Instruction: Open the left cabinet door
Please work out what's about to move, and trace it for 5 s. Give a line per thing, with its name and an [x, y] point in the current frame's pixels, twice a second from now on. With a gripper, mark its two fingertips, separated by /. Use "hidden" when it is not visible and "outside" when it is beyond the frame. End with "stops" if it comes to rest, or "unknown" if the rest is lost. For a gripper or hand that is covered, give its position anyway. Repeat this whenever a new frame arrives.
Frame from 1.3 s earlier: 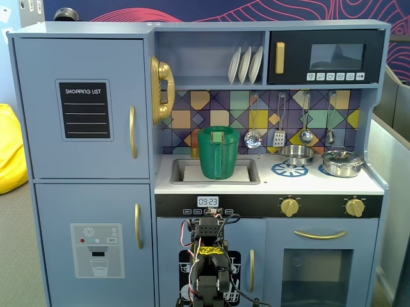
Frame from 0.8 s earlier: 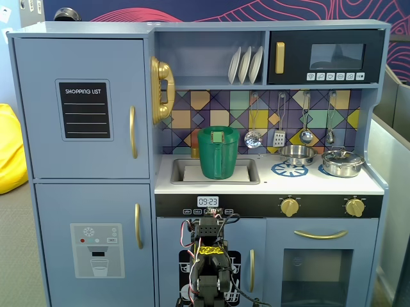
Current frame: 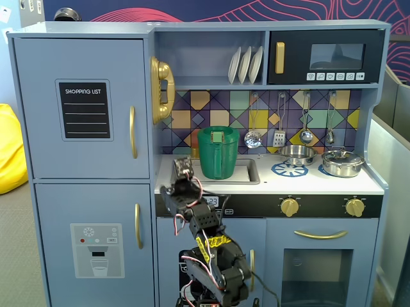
blue cabinet door with shopping list: [85, 110] [85, 110] [85, 110] [83, 112] [78, 115] [76, 116] [76, 116] [74, 117] [58, 122] [54, 123] [54, 123]
gripper: [169, 183]/[168, 183] [153, 146]/[139, 149] [141, 135]/[126, 139] [119, 137]/[107, 143] [100, 143]/[91, 151] [120, 141]/[111, 148] [155, 137]/[145, 141] [139, 139]/[131, 143] [101, 142]/[95, 148] [186, 168]/[181, 168] [216, 256]/[214, 255]

